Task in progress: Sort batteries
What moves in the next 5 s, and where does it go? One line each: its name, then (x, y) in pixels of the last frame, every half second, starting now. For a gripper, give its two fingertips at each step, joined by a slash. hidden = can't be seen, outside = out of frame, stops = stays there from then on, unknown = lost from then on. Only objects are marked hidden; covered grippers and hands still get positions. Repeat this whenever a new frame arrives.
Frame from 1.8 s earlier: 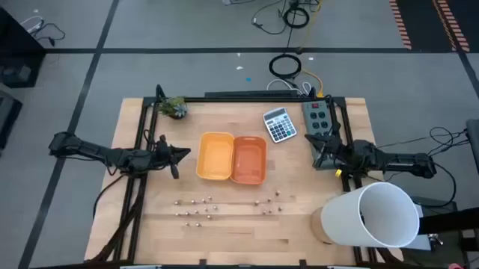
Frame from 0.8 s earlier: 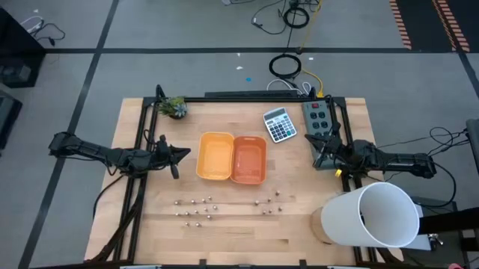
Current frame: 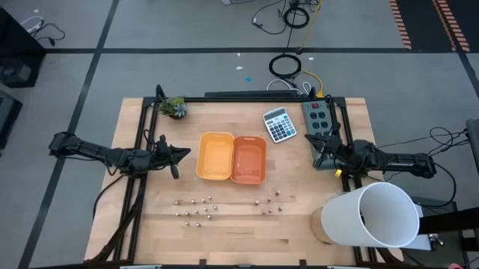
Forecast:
robot's left gripper: (191, 150)/(191, 151) (191, 150)/(191, 151) (191, 150)/(191, 151) (189, 144)/(190, 145) (188, 142)/(189, 143) (188, 142)/(189, 143) (189, 145)/(190, 146) (190, 146)/(191, 147) (193, 139)/(194, 139) (195, 151)/(196, 153) (195, 144)/(197, 149)
robot's right gripper: (305, 135)/(305, 135) (305, 135)/(305, 135) (304, 137)/(304, 137) (304, 137)/(304, 137) (304, 136)/(304, 136) (303, 139)/(303, 139) (299, 148)/(299, 148) (295, 150)/(295, 149) (283, 143)/(283, 142) (267, 155)/(270, 146) (259, 158)/(262, 148)

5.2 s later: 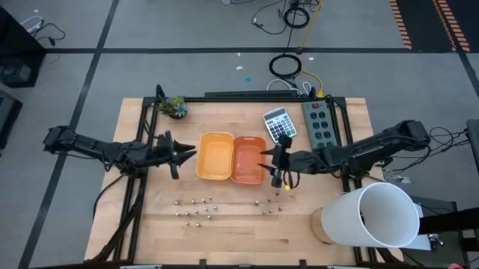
robot's left gripper: (196, 148)/(197, 153) (198, 157)/(199, 162) (200, 158)/(201, 166) (202, 150)/(204, 159) (203, 154)/(205, 163) stops
robot's right gripper: (258, 164)/(260, 154) (268, 166)/(272, 157) (271, 181)/(274, 171) (271, 195)/(273, 184) (275, 192)/(277, 181) (272, 196)/(274, 184) (275, 194)/(277, 183) (277, 194)/(280, 183) (276, 194)/(279, 184) (276, 197)/(278, 187) (275, 195)/(277, 188)

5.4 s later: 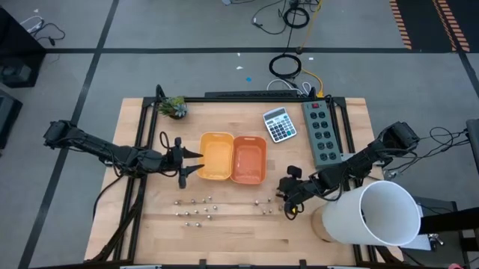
black battery: (278, 193) (277, 188) (277, 182) (272, 165) (252, 164) (253, 169) (254, 175) stops
robot's right gripper: (276, 195)/(277, 190) (276, 193)/(276, 191) (274, 181)/(274, 180) (270, 163)/(270, 162) (253, 159)/(254, 154) (257, 165)/(257, 158) (266, 185)/(263, 178) (267, 190)/(264, 182) (272, 195)/(269, 188) (276, 205)/(273, 198) (280, 210)/(276, 203)

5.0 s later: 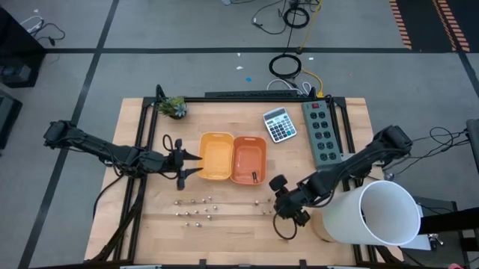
robot's right gripper: (280, 210)/(276, 203) (282, 211)/(277, 205) (281, 212)/(278, 207) (281, 207)/(280, 206) (280, 166)/(280, 165) (259, 155)/(259, 152) (255, 169)/(254, 157) (259, 205)/(254, 195) (258, 208)/(253, 199) stops

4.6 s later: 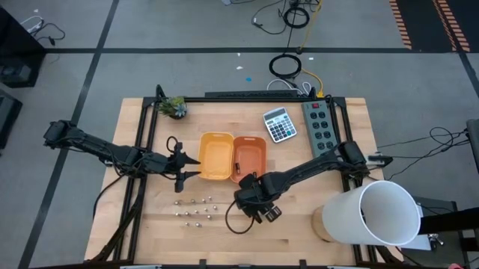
black battery: (254, 177) (254, 177) hidden hidden hidden hidden (247, 170) stops
robot's left gripper: (201, 163)/(201, 172) (201, 163)/(201, 172) (201, 163)/(201, 172) (201, 164)/(201, 173) (199, 153)/(200, 162) (190, 181)/(190, 189) (184, 193)/(185, 201) (191, 196)/(193, 204) (194, 195)/(196, 203) stops
robot's right gripper: (259, 206)/(253, 199) (259, 204)/(254, 199) (254, 202)/(253, 201) (249, 167)/(248, 162) (252, 181)/(249, 172) (251, 173)/(249, 166) (254, 162)/(254, 155) (256, 156)/(256, 149) stops

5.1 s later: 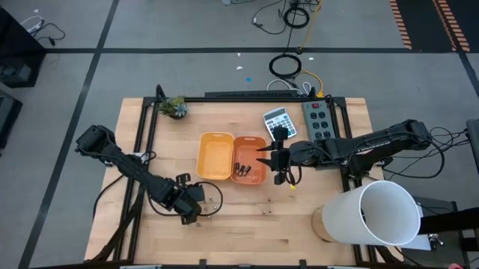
robot's left gripper: (196, 195)/(197, 203) (194, 196)/(195, 203) (194, 200)/(195, 204) (192, 197)/(193, 200) (205, 172)/(205, 175) (207, 162)/(208, 172) (180, 193)/(182, 203) (177, 194)/(181, 202) (174, 198)/(179, 205) (176, 200)/(180, 207) (179, 202)/(180, 204)
robot's right gripper: (256, 158)/(257, 150) (256, 158)/(257, 150) (256, 158)/(257, 150) (256, 158)/(257, 150) (256, 158)/(257, 150) (257, 160)/(257, 152) (258, 163)/(258, 155) (259, 170)/(259, 162) stops

